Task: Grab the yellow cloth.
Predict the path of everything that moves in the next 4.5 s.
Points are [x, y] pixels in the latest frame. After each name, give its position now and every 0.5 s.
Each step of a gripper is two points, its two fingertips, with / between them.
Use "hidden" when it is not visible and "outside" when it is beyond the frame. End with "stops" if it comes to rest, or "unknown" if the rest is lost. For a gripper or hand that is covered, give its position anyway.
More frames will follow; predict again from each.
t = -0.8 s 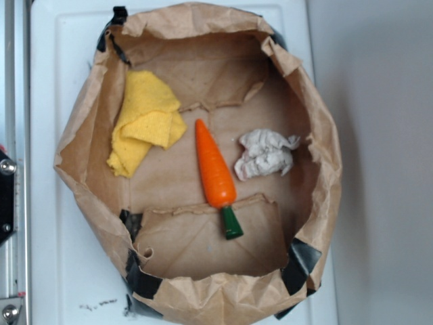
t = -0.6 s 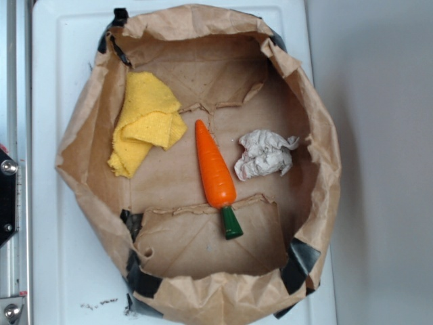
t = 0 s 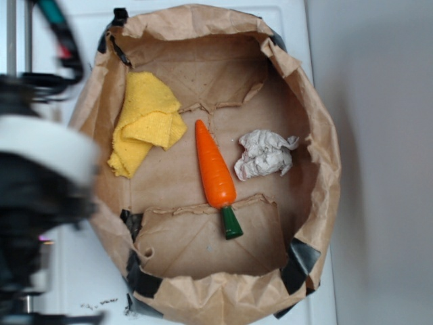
robot gripper: [27, 169]/[27, 237] [197, 121]/[196, 188] [151, 101]/[147, 164] [105, 80]/[97, 140] [107, 71]/[98, 127] [149, 77]/[142, 130] [154, 88]/[149, 135] [140, 100]/[137, 140] [147, 110]/[145, 127] [141, 103]/[139, 118]

